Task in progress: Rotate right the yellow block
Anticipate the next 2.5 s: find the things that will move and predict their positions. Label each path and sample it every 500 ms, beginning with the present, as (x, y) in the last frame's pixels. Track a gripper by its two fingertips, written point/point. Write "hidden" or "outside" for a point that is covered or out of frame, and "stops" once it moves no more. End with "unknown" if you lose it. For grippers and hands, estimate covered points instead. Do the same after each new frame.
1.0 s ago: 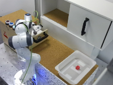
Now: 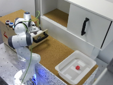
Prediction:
gripper: (30, 33)/(28, 34) (29, 33)/(27, 33) (30, 34)/(28, 33) (30, 34)/(28, 33) (30, 35)/(29, 34) (32, 34)/(28, 31)

